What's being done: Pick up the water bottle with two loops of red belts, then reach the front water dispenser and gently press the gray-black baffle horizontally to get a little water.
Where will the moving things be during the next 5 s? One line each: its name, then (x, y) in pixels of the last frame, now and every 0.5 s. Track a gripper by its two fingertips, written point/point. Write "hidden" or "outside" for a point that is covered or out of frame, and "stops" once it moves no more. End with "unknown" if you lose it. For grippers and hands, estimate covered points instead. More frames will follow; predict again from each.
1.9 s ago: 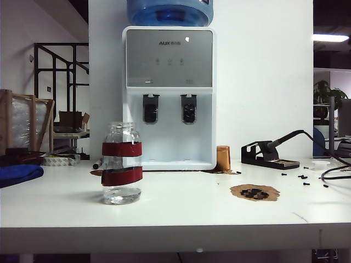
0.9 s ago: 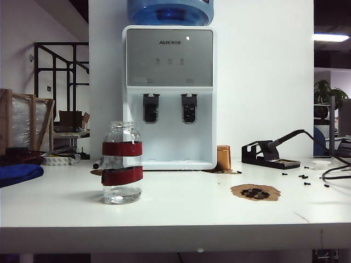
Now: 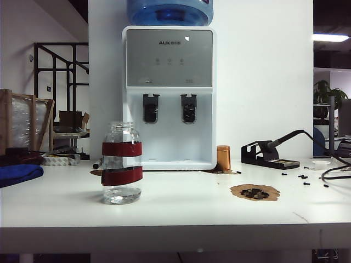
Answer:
clear bottle with two red bands: (122, 163) (122, 163) (122, 163) (122, 163) (122, 163) (122, 163) (120, 162) (121, 162) (121, 161) (122, 160) (148, 124)
robot's right gripper: outside (114, 57)/(147, 75) (140, 98)/(176, 110) (120, 156)/(155, 160) (113, 163)/(148, 162) (114, 161)/(148, 158) (103, 151)/(135, 150) (107, 157)/(138, 155) (103, 151)/(133, 150) (104, 155)/(125, 154) (129, 116)/(153, 116)

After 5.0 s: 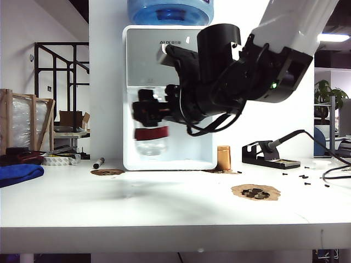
clear bottle with two red bands: (150, 122) (178, 127) (195, 129) (193, 132) (197, 134) (192, 132) (191, 127) (190, 126) (189, 124) (200, 121) (173, 119)
robot's right gripper: (135, 116)/(160, 115) (164, 109)/(188, 108) (175, 123)/(197, 123) (181, 130)/(202, 127) (184, 130)/(204, 128) (180, 126)/(200, 124) (179, 121)/(199, 119) (180, 122)/(200, 119) (178, 120)/(198, 117) (188, 115)/(211, 113) (156, 113)/(182, 111)

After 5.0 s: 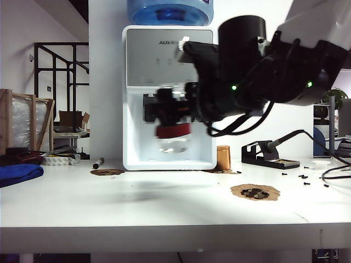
clear bottle with two red bands: (173, 119) (131, 129) (128, 155) (127, 164) (123, 165) (122, 165) (127, 166) stops
robot's right gripper: (156, 113)/(182, 111) (111, 119)/(140, 122) (109, 156)/(138, 155) (108, 156)/(137, 155) (94, 156)/(135, 156) (96, 168)/(137, 166) (129, 151)/(170, 147) (184, 148)/(223, 137) (287, 100)/(288, 100) outside outside

